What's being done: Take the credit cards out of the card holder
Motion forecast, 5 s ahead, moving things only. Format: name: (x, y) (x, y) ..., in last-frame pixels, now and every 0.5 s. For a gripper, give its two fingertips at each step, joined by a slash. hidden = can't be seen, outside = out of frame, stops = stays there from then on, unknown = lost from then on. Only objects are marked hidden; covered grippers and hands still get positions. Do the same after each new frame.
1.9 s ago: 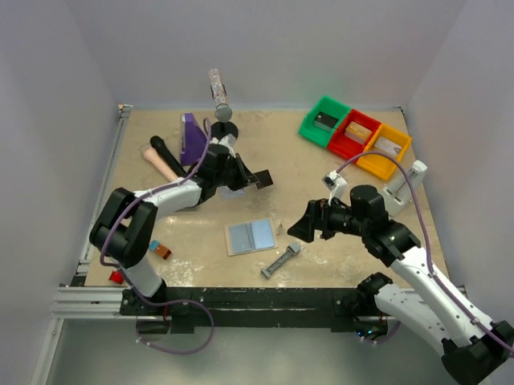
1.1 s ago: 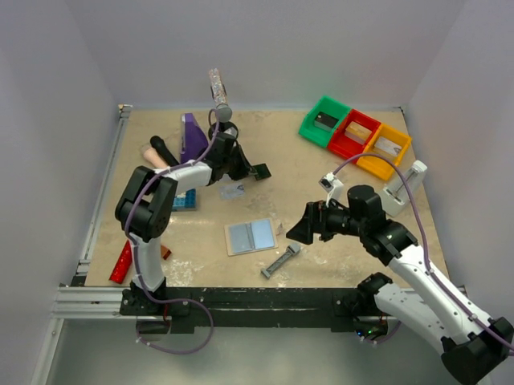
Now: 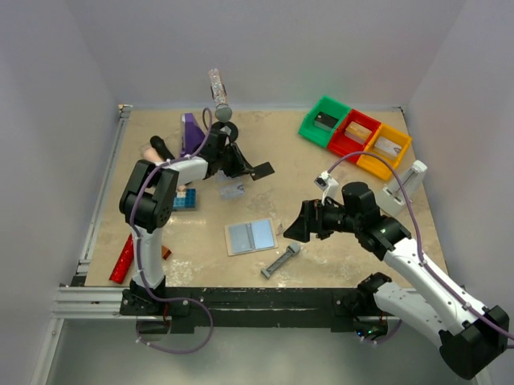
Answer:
robot's left gripper: (250, 171)/(253, 169) (244, 181)/(249, 178) (236, 215)/(250, 212) (212, 237)/(230, 230) (219, 240)/(236, 233) (228, 236)/(243, 231) (226, 241)/(242, 237) (229, 241)/(244, 237) (228, 237)/(242, 232) (228, 241)/(243, 237) (232, 241)/(246, 237)
robot's right gripper: (284, 233)/(301, 228) (283, 233)/(300, 229) (282, 225)/(299, 224) (276, 223)/(286, 223) (282, 230)/(282, 230) (279, 237)/(279, 237) (278, 236)/(278, 236) (276, 236)/(276, 236) (276, 236)/(276, 236) (275, 237)/(275, 237) (273, 240)/(273, 240)

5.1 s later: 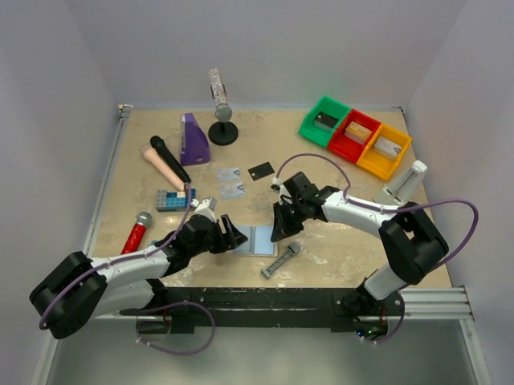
robot's left gripper: (233, 242)/(247, 238) (239, 241)/(252, 238) (246, 243)/(257, 241) (241, 239)/(253, 237) (229, 237)/(242, 234) (234, 233)/(236, 233) (239, 235)/(239, 235) (239, 237)/(239, 237) stops
robot's right gripper: (273, 240)/(273, 240) (272, 240)/(272, 240) (272, 241)/(272, 241) (276, 241)/(276, 241) (278, 231)/(289, 228) (255, 234)/(260, 234) (254, 239)/(258, 239) (252, 238)/(257, 239) (249, 236)/(254, 238) (245, 234)/(250, 236) (244, 237)/(249, 238)

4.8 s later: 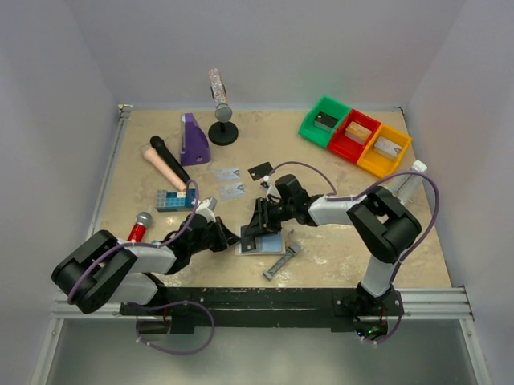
black credit card: (248, 238) (250, 240) (252, 240) (255, 240) (256, 239) (257, 239) (258, 240) (259, 239) (259, 232) (251, 221) (250, 221)
robot's left gripper: (240, 239)/(240, 239) (241, 241)/(241, 241) (240, 240)/(240, 240) (239, 240)/(239, 240) (238, 240)/(238, 240) (237, 240)/(237, 240) (235, 240)/(235, 240) (232, 242)/(232, 242) (227, 231)/(238, 228) (234, 221)/(241, 220) (244, 222)/(246, 223)
robot's right gripper: (244, 235)/(250, 237) (244, 239)/(249, 241) (247, 241)/(252, 242) (249, 241)/(254, 242) (252, 240)/(256, 240) (253, 240)/(256, 241) (258, 241)/(259, 241) (260, 239)/(260, 239) (261, 232)/(261, 232) (253, 222)/(253, 222) (252, 223)/(252, 223)

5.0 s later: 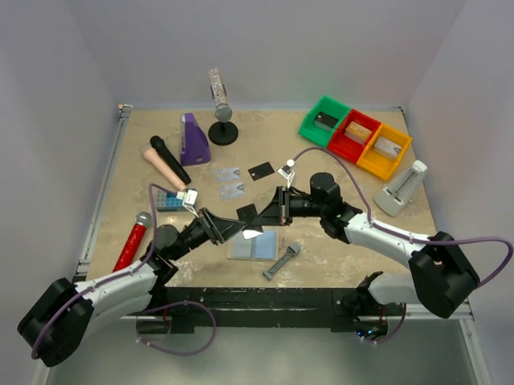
black credit card: (250, 221) (252, 227) (262, 243) (261, 261) (265, 261) (267, 261) (267, 261) (270, 227) (271, 197) (267, 193) (262, 188)
robot's left gripper: (244, 222)/(246, 223) (248, 223)/(248, 223) (263, 243)/(263, 243) (262, 259)/(262, 259) (267, 258)/(267, 258) (267, 258)/(267, 258) (267, 257)/(267, 257) (232, 214)/(238, 220) (201, 216)/(213, 219) (201, 219)/(213, 221) (205, 220)/(217, 221)
robot's right gripper: (252, 223)/(252, 223) (252, 230)/(256, 231) (275, 241)/(281, 233) (281, 249)/(287, 239) (274, 250)/(279, 242) (269, 247)/(272, 242) (270, 250)/(271, 250) (281, 216)/(281, 216) (275, 186)/(275, 186) (268, 180)/(268, 180) (266, 178)/(266, 178)

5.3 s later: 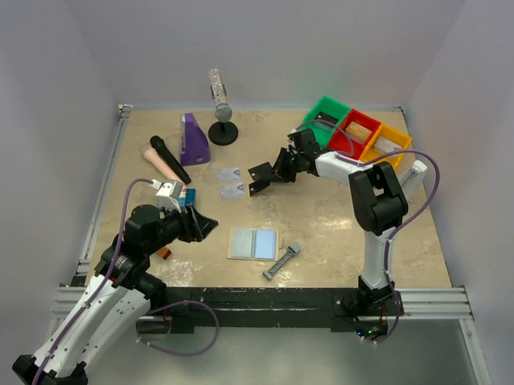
robot's left gripper: (206, 220)/(218, 221) (207, 220)/(219, 222) (207, 220)/(219, 222) (200, 225)/(220, 221) (217, 240)/(231, 234) (225, 240)/(238, 235) (225, 242)/(238, 236) (232, 243)/(245, 238) (230, 244)/(244, 239) (233, 245)/(246, 240) (238, 243)/(251, 238)
robot's right gripper: (266, 179)/(266, 179) (265, 177)/(269, 179) (273, 179)/(280, 183) (279, 199)/(290, 200) (282, 235)/(294, 234) (281, 242)/(289, 241) (283, 240)/(283, 240) (281, 238)/(281, 238) (279, 237)/(279, 237) (277, 237)/(277, 237) (276, 241)/(276, 241)

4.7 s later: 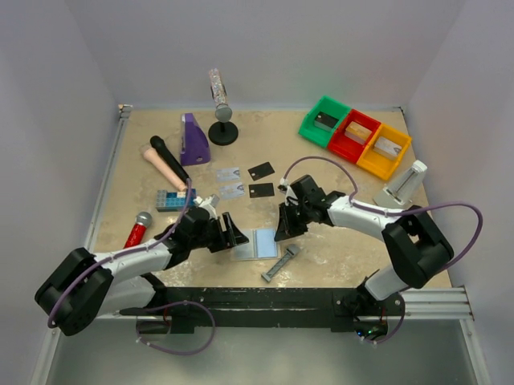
robot's left gripper: (235, 244)/(248, 239) (240, 242)/(253, 237) (244, 240)/(256, 236) (253, 235)/(265, 233) (255, 237)/(267, 234) (258, 236)/(271, 234) (254, 244)/(271, 248) (234, 239)/(257, 248) (232, 243)/(254, 257) (242, 239)/(265, 253) (246, 240)/(268, 251)

